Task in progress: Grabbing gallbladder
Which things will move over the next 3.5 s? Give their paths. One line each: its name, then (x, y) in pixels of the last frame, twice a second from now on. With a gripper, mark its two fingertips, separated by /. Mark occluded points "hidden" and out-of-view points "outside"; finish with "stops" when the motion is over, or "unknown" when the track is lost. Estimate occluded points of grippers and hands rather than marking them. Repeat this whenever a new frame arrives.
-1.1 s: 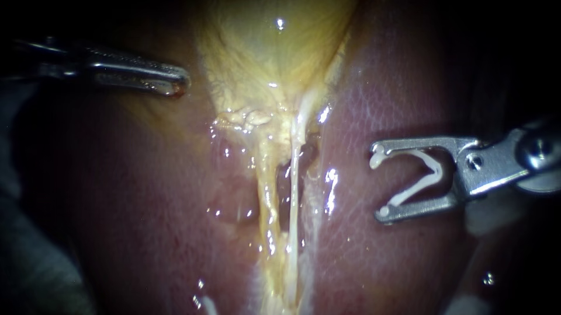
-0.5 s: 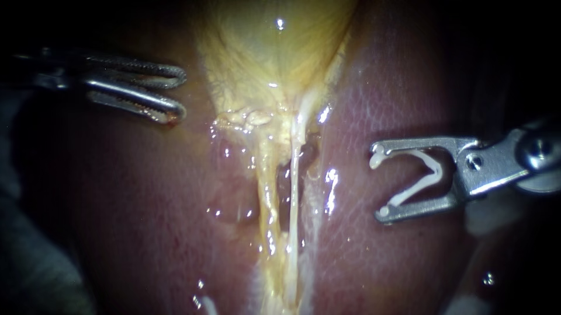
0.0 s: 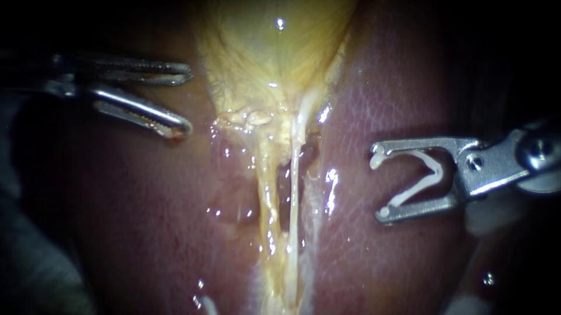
yellow-green gallbladder: (275, 57) (275, 57) (276, 57) (277, 56) (279, 57) (278, 56) (271, 52) (261, 47)
left gripper: (191, 72)/(188, 132) (235, 99)/(232, 152) (248, 105)/(246, 153) (254, 108)/(255, 149) (261, 113)/(259, 135) (261, 113)/(255, 122) (241, 98)/(236, 108) (216, 80)/(210, 92)

